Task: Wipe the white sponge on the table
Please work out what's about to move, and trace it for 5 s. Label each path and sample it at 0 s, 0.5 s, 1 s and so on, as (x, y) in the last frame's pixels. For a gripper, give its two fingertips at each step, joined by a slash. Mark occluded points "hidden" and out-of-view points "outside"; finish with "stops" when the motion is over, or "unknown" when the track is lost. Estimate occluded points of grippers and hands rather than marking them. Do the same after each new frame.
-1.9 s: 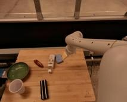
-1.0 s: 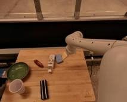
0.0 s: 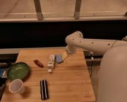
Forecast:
robot's right gripper: (63, 60)/(73, 54) (62, 58)/(72, 52) (54, 57)/(63, 50) (53, 59)/(61, 52) (55, 59)/(63, 53) (56, 60)/(64, 53) (57, 61)/(65, 55) (58, 62)/(66, 56) (57, 62)/(65, 56) (56, 62)/(62, 57) (58, 60)/(59, 59)

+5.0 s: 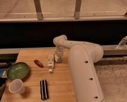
light blue sponge: (58, 59) (60, 61) (68, 65) (69, 61) (64, 59) (57, 59) (59, 64) (65, 67) (69, 64) (69, 60) (61, 60)
small white bottle: (51, 63) (50, 63) (50, 63) (50, 63) (50, 63) (50, 63) (49, 64) stops
robot's right gripper: (58, 60)/(59, 59) (62, 61)/(63, 61) (70, 64)/(70, 64) (73, 61)/(73, 61) (67, 58)/(68, 58) (58, 59)/(58, 58) (58, 62)/(59, 62) (69, 68)/(69, 67) (75, 66)/(76, 65) (71, 60)/(72, 59) (63, 59)/(64, 58)

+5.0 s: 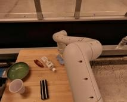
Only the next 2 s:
light blue sponge: (61, 60) (61, 64) (69, 66) (72, 62) (65, 58)
robot's right gripper: (63, 59)/(64, 58) (62, 63)/(63, 63) (70, 66)/(70, 66) (74, 62)/(75, 61) (68, 58)/(69, 57)

